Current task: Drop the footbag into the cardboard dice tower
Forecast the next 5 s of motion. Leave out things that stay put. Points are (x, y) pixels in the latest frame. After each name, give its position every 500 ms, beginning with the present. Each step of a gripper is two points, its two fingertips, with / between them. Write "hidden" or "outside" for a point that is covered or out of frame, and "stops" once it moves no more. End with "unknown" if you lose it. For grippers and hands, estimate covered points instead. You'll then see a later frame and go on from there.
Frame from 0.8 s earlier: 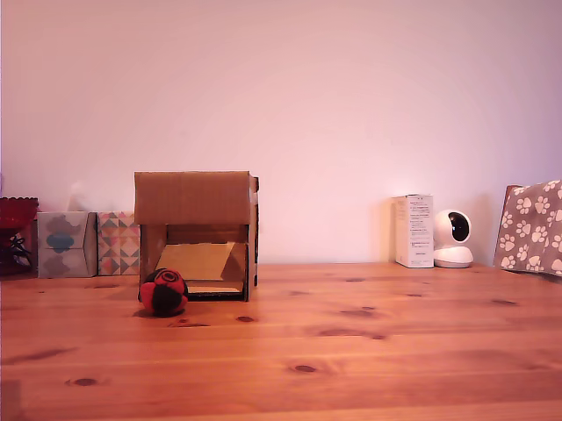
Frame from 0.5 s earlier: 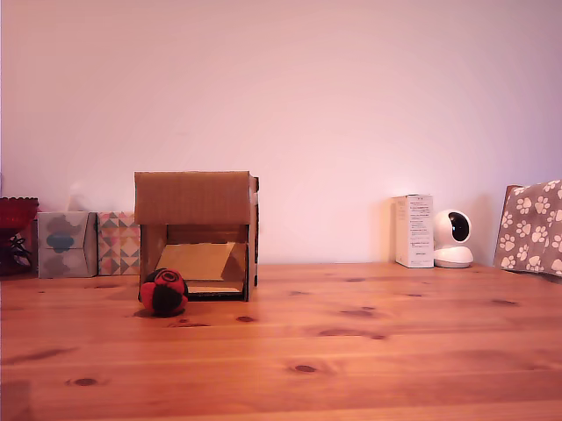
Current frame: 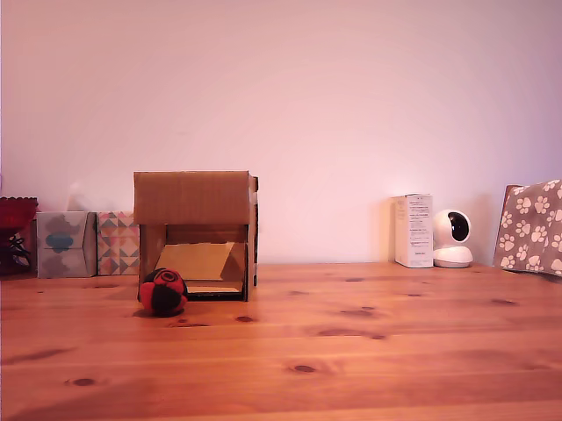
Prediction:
red and black footbag: (164, 293) (164, 293) (164, 293) (164, 293) (164, 293) (163, 282) (156, 228) (149, 173) (150, 130) (182, 130) (214, 131)
gripper: outside outside (49, 176)/(50, 175) (95, 216)/(97, 215) (122, 237)/(167, 229) (151, 283)/(197, 280) (162, 301)/(186, 299) (164, 257)/(177, 255) (153, 112)/(166, 108) (189, 97)/(200, 93) (216, 134)/(226, 132)

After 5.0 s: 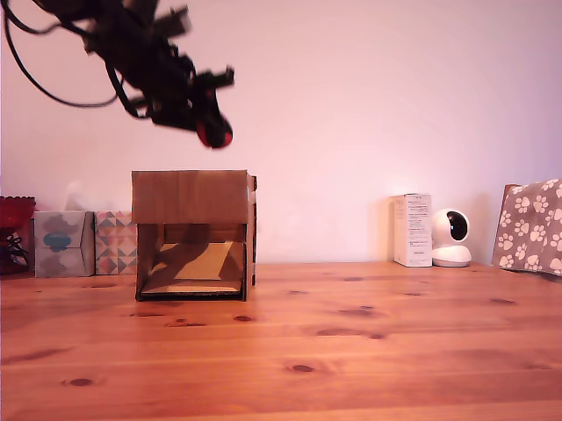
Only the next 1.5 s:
red and black footbag: (214, 131) (191, 220) (173, 291) (173, 291)
gripper: (216, 134)/(226, 132) (196, 152)/(226, 148) (199, 103)/(205, 102) (195, 107)/(196, 107)

